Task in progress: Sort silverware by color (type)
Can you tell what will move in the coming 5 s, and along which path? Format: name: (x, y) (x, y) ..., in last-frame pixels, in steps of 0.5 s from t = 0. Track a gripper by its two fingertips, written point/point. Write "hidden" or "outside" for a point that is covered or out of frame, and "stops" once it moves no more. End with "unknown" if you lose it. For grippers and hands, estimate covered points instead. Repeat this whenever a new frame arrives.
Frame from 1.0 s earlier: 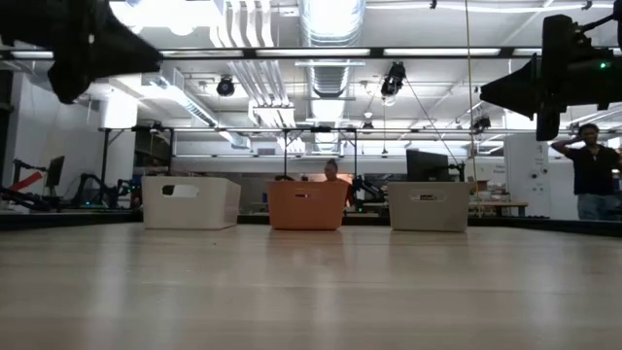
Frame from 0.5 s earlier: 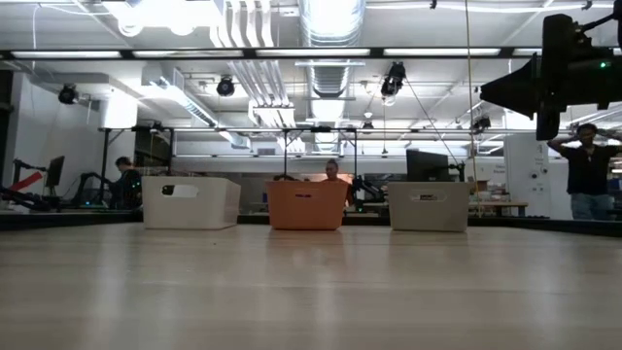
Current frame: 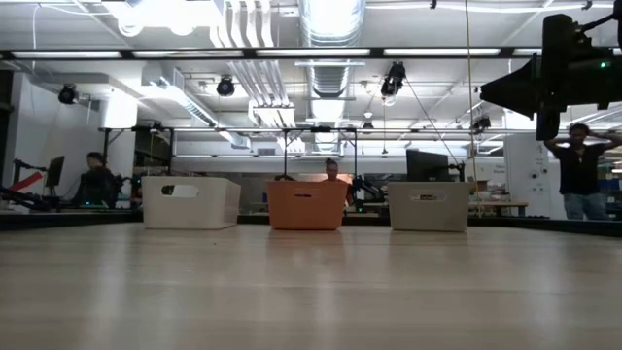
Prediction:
robot's left gripper: outside outside outside outside outside outside outside outside outside outside (583, 66)/(602, 67)
robot's right gripper: (476, 103)/(477, 107) (476, 103)/(477, 107) (476, 104)/(477, 107) (476, 104)/(477, 107) (476, 104)/(477, 107) (476, 105)/(477, 108) (475, 114)/(476, 117) (475, 120)/(476, 123) stops

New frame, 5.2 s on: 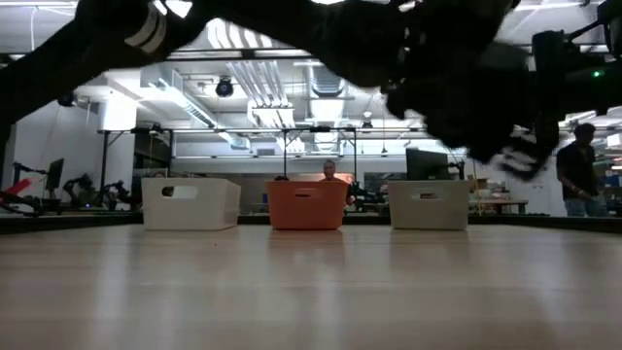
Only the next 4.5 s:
robot's left gripper: (471, 131)/(481, 136) (313, 35)/(318, 31) (198, 85)/(199, 81) (164, 91)/(162, 88) (162, 87)/(160, 83) stops

